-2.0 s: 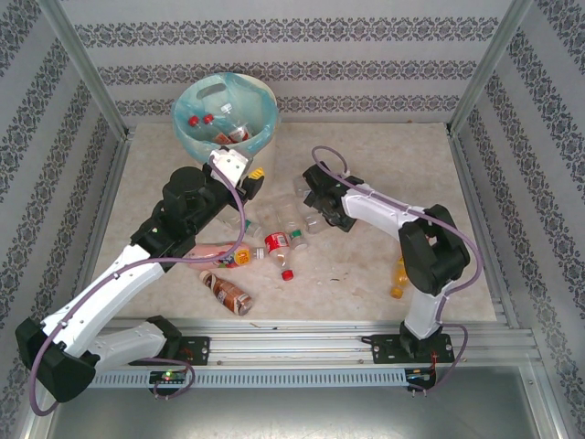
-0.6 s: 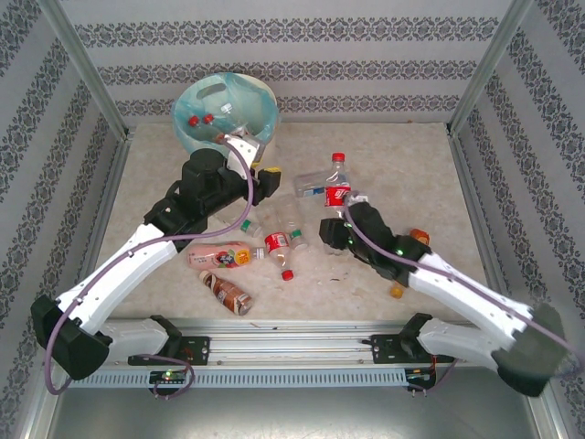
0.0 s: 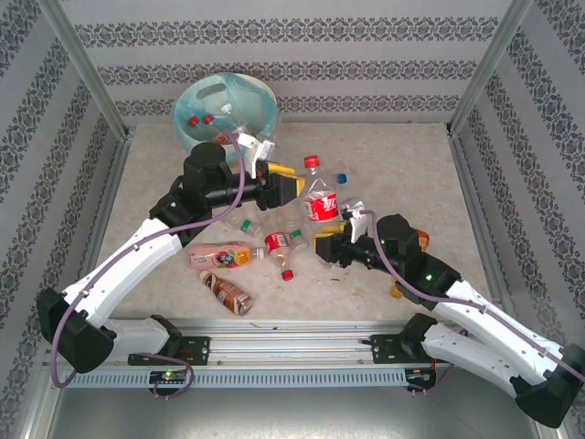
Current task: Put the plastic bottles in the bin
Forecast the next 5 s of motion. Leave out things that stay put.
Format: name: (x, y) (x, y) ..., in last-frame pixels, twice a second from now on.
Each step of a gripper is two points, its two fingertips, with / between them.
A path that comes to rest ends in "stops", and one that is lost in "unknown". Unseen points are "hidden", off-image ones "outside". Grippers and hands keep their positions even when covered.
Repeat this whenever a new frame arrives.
clear cola bottle with red label: (322, 212) (308, 218) (301, 197) (293, 176) (231, 95) (232, 107) (236, 128) (235, 132) (233, 131) (225, 117) (225, 126)
robot's left gripper: (294, 173)/(304, 182) (292, 168)/(297, 172) (292, 168)/(295, 170) (272, 140)/(277, 142) (173, 33)/(185, 34) (210, 66)/(219, 66) (233, 107)/(241, 108) (240, 109)/(248, 111) (238, 104)/(245, 106) (210, 76)/(220, 78) (219, 106)/(227, 108)
robot's right gripper: (312, 237)/(321, 231) (301, 244)/(309, 236) (298, 248)/(306, 239) (307, 237)/(329, 217) (324, 232)/(348, 212) (328, 235)/(351, 216) (325, 237)/(349, 220) (320, 236)/(344, 221) stops

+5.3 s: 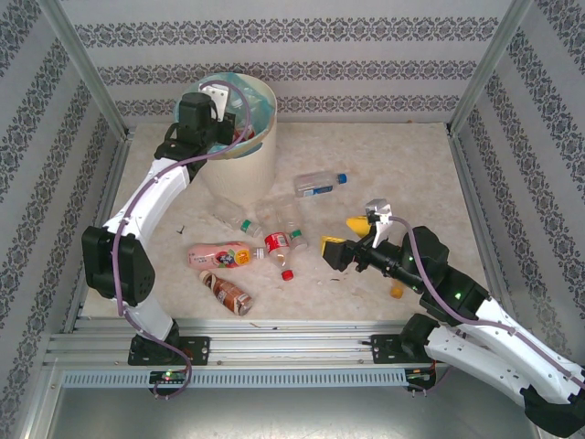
robot's left gripper: (219, 114)/(227, 116) (207, 97)/(231, 102) (204, 74)/(218, 76) (228, 104)/(228, 104) (217, 106)/(217, 106) (208, 103)/(210, 103) (194, 107)/(207, 108) (188, 200)/(205, 204) (162, 213)/(184, 213) stops
robot's right gripper: (321, 238)/(345, 223) (318, 239)/(342, 223) (311, 238)/(336, 223) (312, 240)/(336, 224) (312, 240)/(336, 224) (308, 239)/(333, 224) (298, 229)/(328, 218) (248, 282)/(270, 257) (251, 271)/(269, 248) (269, 258)/(291, 244) (272, 250)/(292, 242)

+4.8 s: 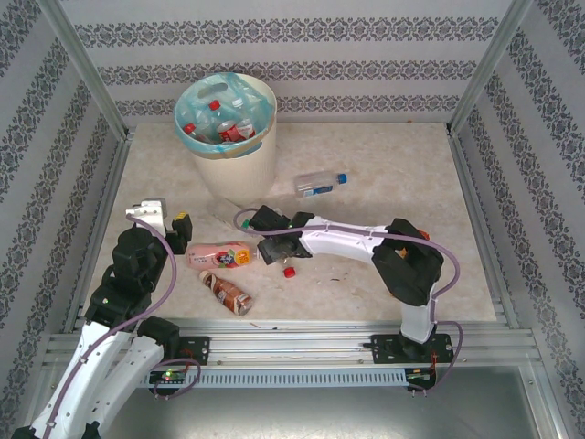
clear cola bottle with red label: (275, 235) (280, 233) (307, 226) (346, 199) (349, 185) (351, 176) (352, 174) (328, 155) (238, 71) (210, 83) (231, 124)
robot's left gripper: (160, 213)/(184, 214) (160, 214)/(184, 214) (188, 207)/(209, 210) (279, 217)/(298, 235) (312, 226)/(327, 251) (309, 218)/(322, 234) (314, 217)/(322, 226) (302, 208)/(310, 215) (196, 112)/(208, 114) (196, 96)/(208, 100) (219, 133)/(228, 135)
robot's right gripper: (270, 251)/(292, 241) (274, 249)/(290, 243) (300, 248)/(316, 246) (341, 209)/(352, 213) (338, 193)/(345, 199) (334, 192)/(340, 199) (334, 190)/(340, 197) (335, 185)/(348, 201) (360, 186)/(375, 202) (362, 188)/(379, 203) (359, 201)/(375, 215)

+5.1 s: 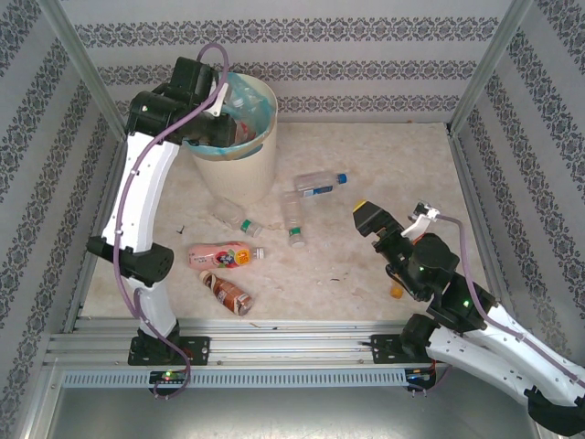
orange drink bottle: (408, 262) (408, 262) (408, 262) (408, 262) (408, 262) (408, 262) (408, 262) (408, 262) (408, 262) (404, 255) (397, 243)
robot's left gripper: (220, 134)/(229, 135) (222, 138)/(230, 137) (225, 135)/(236, 133) (225, 129)/(233, 127) (227, 135)/(235, 134) (219, 123)/(237, 120) (193, 119)/(215, 119) (255, 199)/(270, 212) (251, 205)/(267, 218) (247, 202)/(264, 216) (246, 196)/(263, 209)
robot's right gripper: (358, 203)/(374, 217) (355, 206)/(370, 221) (350, 207)/(366, 223) (347, 208)/(364, 223) (345, 209)/(362, 225) (339, 210)/(358, 226) (354, 209)/(387, 220) (407, 237)/(437, 259) (402, 244)/(426, 262) (403, 244)/(421, 260) (402, 234)/(411, 244)

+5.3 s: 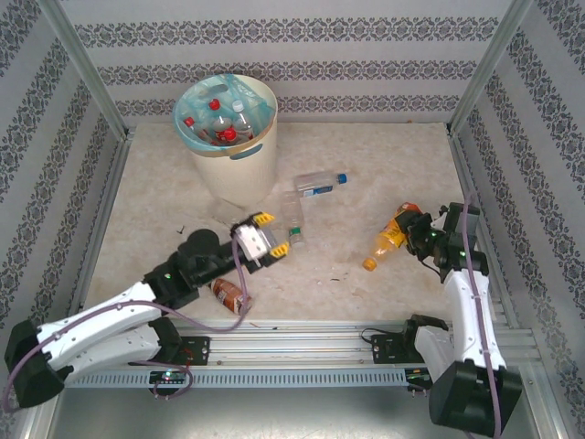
orange drink bottle: (393, 235) (379, 232) (364, 230) (350, 227) (348, 218) (300, 178) (252, 139) (234, 125) (238, 129) (239, 131) (238, 134)
robot's left gripper: (275, 219)/(287, 241) (319, 247)/(323, 266) (328, 260)/(328, 278) (331, 261)/(331, 270) (329, 252)/(331, 259) (245, 136)/(256, 143) (193, 88)/(203, 90) (222, 108)/(230, 109) (242, 115)/(250, 116) (241, 120)/(248, 121) (229, 116)/(246, 115)
robot's right gripper: (395, 219)/(399, 231) (371, 219)/(373, 230) (355, 219)/(358, 229) (351, 216)/(354, 226) (357, 202)/(364, 230) (385, 193)/(390, 222) (381, 197)/(387, 226) (380, 206)/(386, 234) (379, 208)/(384, 236) (377, 211)/(383, 239) (373, 208)/(381, 236)

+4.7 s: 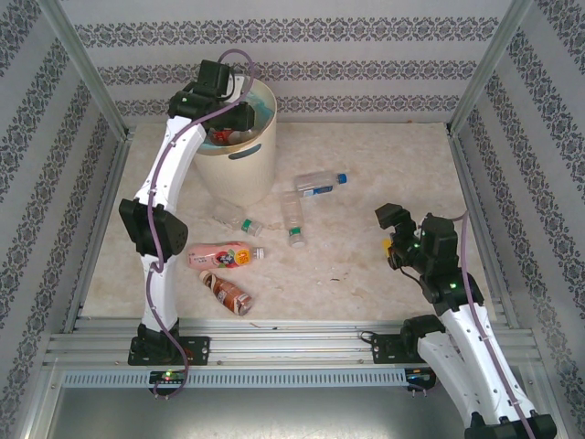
brown coffee bottle: (228, 294) (228, 294) (228, 294) (228, 294) (228, 294) (228, 294) (229, 284) (237, 268) (246, 258) (255, 247) (261, 241)
robot's left gripper: (241, 120)/(248, 121) (215, 102)/(235, 101) (186, 121)/(208, 122) (184, 197)/(204, 201) (164, 218)/(188, 219) (145, 219)/(172, 217) (143, 219)/(170, 217) (189, 198)/(211, 205) (230, 200)/(237, 205) stops
robot's right gripper: (376, 212)/(382, 240) (371, 206)/(380, 233) (340, 202)/(361, 220) (275, 226)/(301, 221) (236, 280)/(254, 256) (229, 316)/(243, 290) (237, 307)/(247, 291) (257, 279)/(267, 263) (273, 258)/(283, 242) (266, 266)/(275, 250) (262, 267)/(271, 251)

